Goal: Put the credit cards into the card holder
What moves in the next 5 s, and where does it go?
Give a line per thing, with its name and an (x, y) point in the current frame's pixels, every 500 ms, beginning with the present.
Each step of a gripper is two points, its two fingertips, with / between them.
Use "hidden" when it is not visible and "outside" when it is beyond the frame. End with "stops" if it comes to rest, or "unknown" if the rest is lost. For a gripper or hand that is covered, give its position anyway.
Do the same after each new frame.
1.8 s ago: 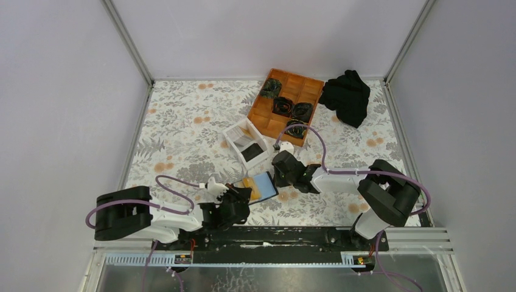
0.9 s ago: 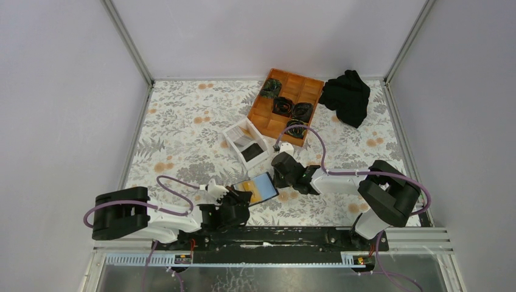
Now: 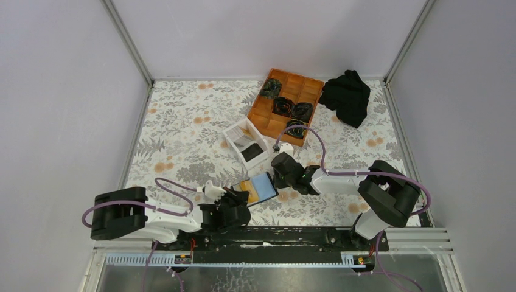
gold credit card: (248, 192) (248, 192) (250, 191) (252, 191) (254, 192) (256, 193) stops
robot's left gripper: (247, 192)/(247, 192) (247, 191)/(247, 191) (250, 191)/(250, 191) (252, 192)/(252, 192) (256, 194)/(258, 193) (254, 196)/(259, 193) (249, 197)/(257, 193) (246, 195)/(247, 194) stops

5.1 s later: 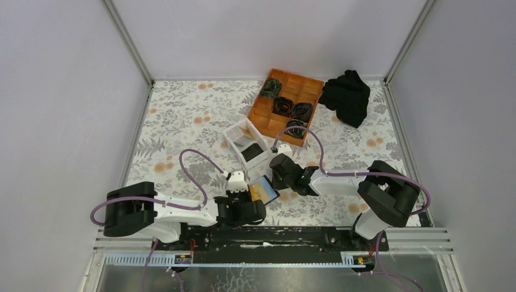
robot's left gripper: (250, 196)/(250, 196) (250, 196)/(250, 196) (255, 195)/(255, 195) (257, 194)/(257, 194) (256, 190)/(260, 190) (236, 197)/(246, 194) (231, 202)/(240, 197) (238, 200)/(247, 194) (239, 200)/(249, 195) (245, 196)/(254, 191) (245, 199)/(255, 194)

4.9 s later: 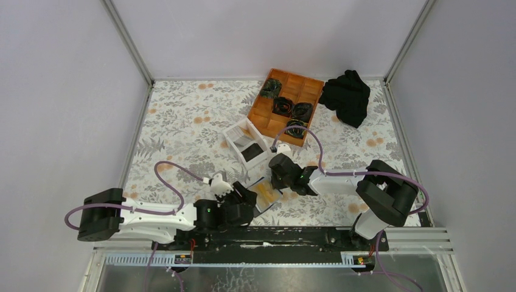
robot's left gripper: (245, 198)/(255, 193) (245, 201)/(256, 197) (247, 198)/(258, 193) (253, 192)/(265, 187) (256, 189)/(269, 184) (257, 189)/(269, 183) (256, 185)/(268, 178) (251, 185)/(256, 181) (249, 182)/(253, 179) (254, 179)/(257, 175) (258, 177)/(261, 173)
robot's right gripper: (272, 181)/(272, 181) (272, 180)/(272, 180) (272, 180)/(272, 180) (272, 180)/(272, 180) (272, 180)/(272, 180) (272, 180)/(272, 180) (272, 180)/(272, 180) (270, 179)/(270, 179) (268, 178)/(268, 178) (274, 179)/(274, 179) (285, 180)/(288, 179)

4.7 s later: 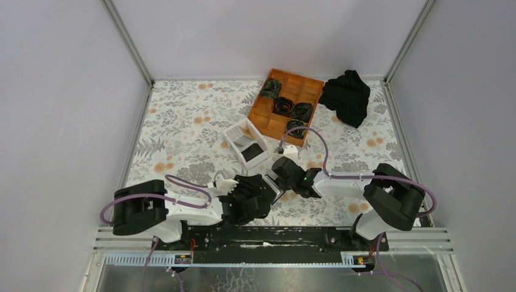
robot's right gripper: (281, 180)/(283, 180) (288, 178)/(290, 178) (292, 176)/(300, 176) (288, 171)/(295, 172) (287, 171)/(294, 173) (283, 174)/(286, 175) (282, 173)/(285, 174) (278, 173)/(281, 174) (276, 176)/(278, 176) (275, 177)/(276, 177) (271, 179)/(272, 179)

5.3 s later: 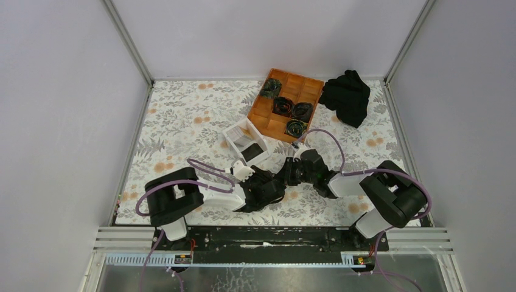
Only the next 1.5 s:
robot's right gripper: (273, 178)/(274, 178) (275, 176)/(277, 175) (282, 175)/(286, 174) (283, 172)/(287, 172)

